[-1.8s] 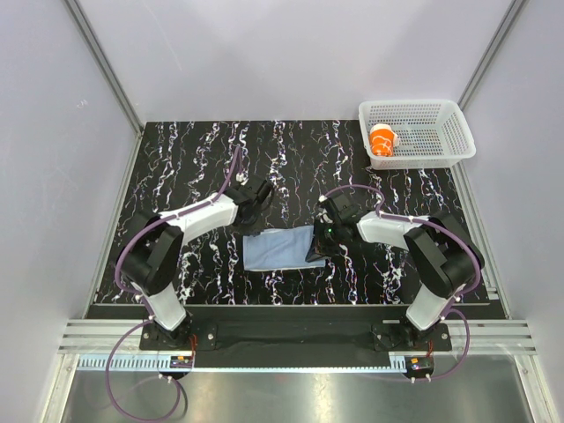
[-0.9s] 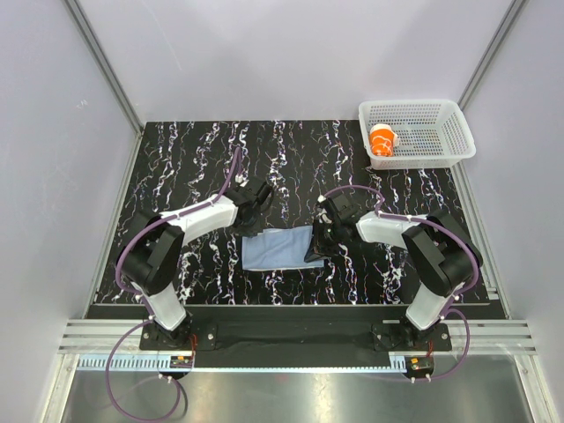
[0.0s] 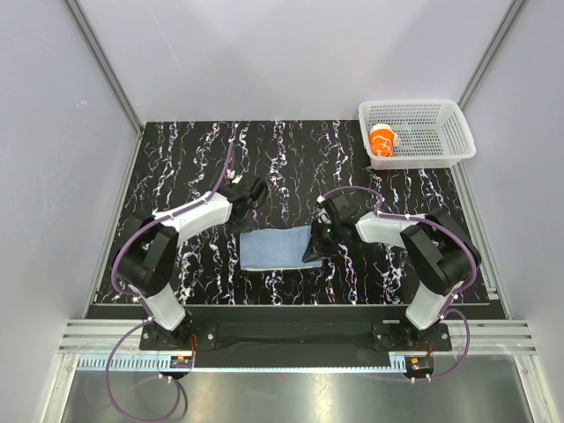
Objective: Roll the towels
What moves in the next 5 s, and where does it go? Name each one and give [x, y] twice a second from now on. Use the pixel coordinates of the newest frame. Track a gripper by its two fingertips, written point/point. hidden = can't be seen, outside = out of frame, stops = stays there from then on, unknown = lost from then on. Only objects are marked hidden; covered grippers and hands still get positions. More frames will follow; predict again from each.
light blue towel: [279, 249] [279, 249] [280, 249] [281, 249] [276, 237] [273, 231] stops
robot's left gripper: [237, 231]/[243, 230] [239, 225]/[244, 225] [252, 255]/[255, 255] [251, 264]/[254, 264] [246, 229]/[250, 229] [237, 208]/[241, 208] [263, 223]/[271, 226] [291, 256]/[298, 259] [296, 259]/[304, 264] stops
robot's right gripper: [304, 260]/[305, 260] [304, 256]/[308, 257] [312, 261]/[314, 261] [313, 267]/[315, 268] [303, 273]/[304, 273] [291, 262]/[298, 263] [326, 239]/[339, 243] [334, 246]/[347, 252] [335, 249]/[348, 255] stops

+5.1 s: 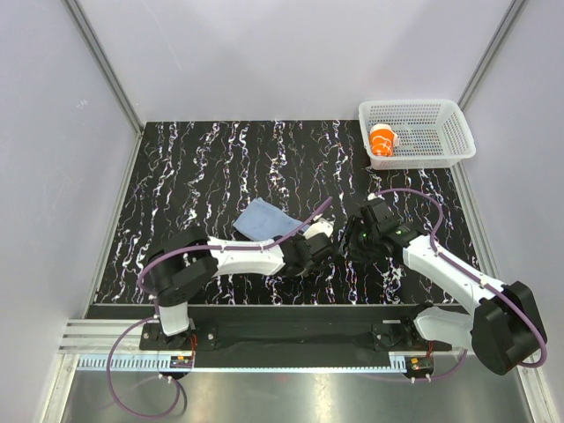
light blue towel: [273, 231] [274, 232] [276, 233] [275, 232] [279, 234] stops
robot's left gripper: [294, 257]/[303, 262] [300, 260]/[300, 260] [299, 263]/[299, 263] [292, 261]/[292, 261] [293, 261]/[293, 261] [308, 258]/[308, 258] [296, 255]/[296, 255] [290, 257]/[290, 257] [289, 257]/[289, 257] [282, 255]/[286, 254] [265, 243]/[277, 244]
robot's right gripper: [334, 251]/[347, 257] [332, 251]/[344, 256] [309, 244]/[322, 252] [307, 243]/[309, 244] [309, 230]/[328, 241] [339, 216]/[359, 226] [325, 237]/[335, 244] [309, 237]/[311, 239] [300, 239]/[302, 240] stops

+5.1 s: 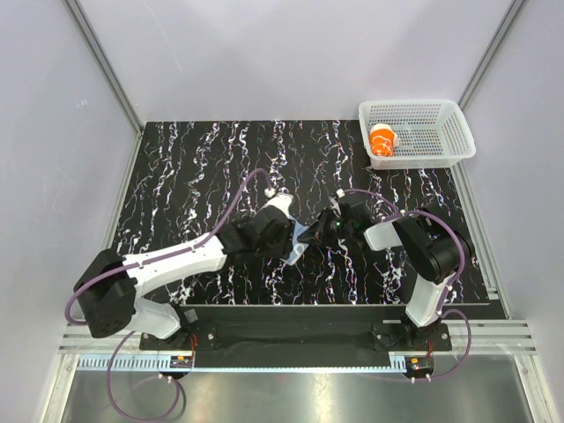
light blue towel: [282, 234] [280, 233] [280, 233] [279, 233] [279, 233] [279, 233] [280, 233] [284, 238] [295, 246] stops
robot's left gripper: [278, 243]/[290, 247] [291, 251]/[303, 258] [287, 254]/[300, 261] [283, 253]/[295, 260] [288, 255]/[291, 257] [290, 254]/[293, 256] [291, 255]/[293, 257] [290, 263]/[292, 264] [298, 270]/[301, 271] [297, 263]/[299, 262] [293, 266]/[295, 265]
robot's right gripper: [299, 238]/[300, 239] [299, 238]/[300, 239] [299, 238]/[300, 239] [299, 239]/[299, 239] [298, 238]/[299, 239] [302, 235]/[303, 236] [305, 228]/[306, 229] [326, 213]/[328, 215] [338, 210]/[346, 213] [333, 231]/[342, 237] [314, 239]/[323, 244]

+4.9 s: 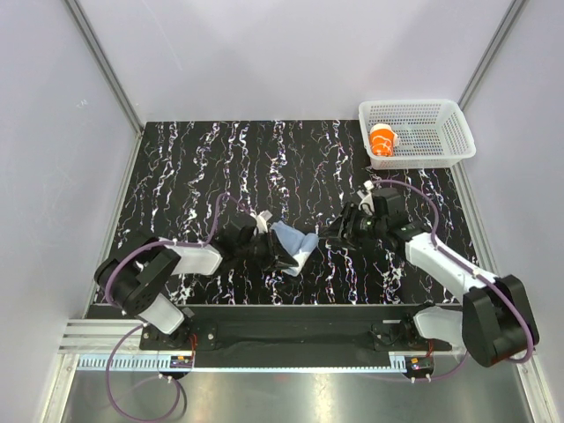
light blue towel: [292, 247] [287, 246] [284, 245] [281, 244] [277, 243] [277, 244] [278, 245] [282, 246] stops
robot's left gripper: [295, 265]/[297, 263] [291, 265]/[293, 263] [287, 262]/[288, 261] [286, 264]/[289, 260] [267, 254]/[277, 250] [267, 249]/[282, 252] [276, 258]/[277, 258] [283, 257]/[283, 257] [284, 256]/[284, 256] [285, 256]/[285, 256] [277, 254]/[284, 252]
robot's right gripper: [320, 236]/[329, 241] [303, 245]/[313, 250] [295, 240]/[302, 243] [290, 240]/[295, 242] [284, 240]/[289, 242] [282, 241]/[286, 243] [281, 240]/[287, 243] [290, 233]/[310, 239] [298, 251]/[314, 257] [288, 246]/[297, 249] [296, 248]/[299, 250]

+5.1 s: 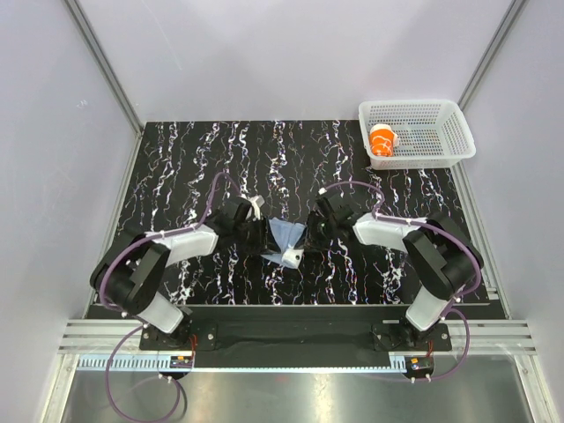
robot's left gripper: [272, 252]/[280, 251] [280, 253]/[291, 257] [294, 260]/[306, 268] [293, 261]/[305, 269] [290, 262]/[296, 265] [292, 261]/[295, 262] [293, 259]/[295, 260] [289, 255]/[291, 255] [284, 250]/[285, 248] stops
robot's right gripper: [297, 248]/[300, 249] [300, 251]/[304, 252] [301, 253]/[306, 254] [299, 254]/[305, 255] [292, 255]/[298, 257] [292, 248]/[304, 252] [318, 228]/[337, 234] [313, 227]/[330, 234] [297, 229]/[310, 236] [287, 235]/[297, 241] [286, 236]/[289, 238]

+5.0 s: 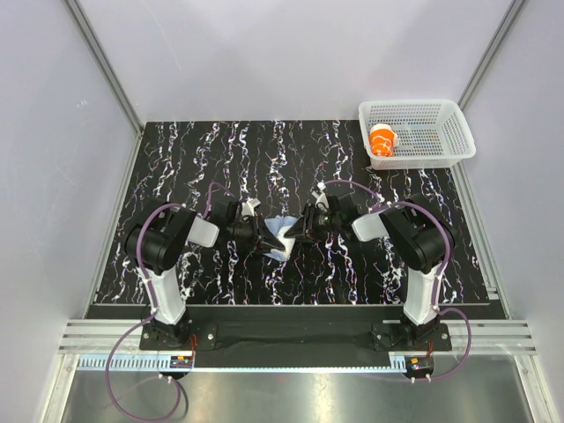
robot's left gripper: [283, 249]/[284, 248] [274, 249]/[281, 245] [270, 241]/[283, 243] [280, 247]/[293, 252] [281, 253]/[294, 258] [280, 258]/[293, 262] [284, 259]/[289, 261] [285, 257]/[290, 259] [285, 256]/[289, 257] [278, 256]/[281, 255] [272, 256]/[275, 253]
robot's right gripper: [286, 236]/[289, 238] [288, 238]/[292, 240] [290, 244]/[294, 246] [290, 247]/[295, 248] [291, 247]/[295, 249] [289, 247]/[294, 249] [289, 247]/[294, 249] [297, 237]/[317, 245] [309, 217]/[329, 226] [299, 230]/[314, 237] [280, 248]/[293, 253]

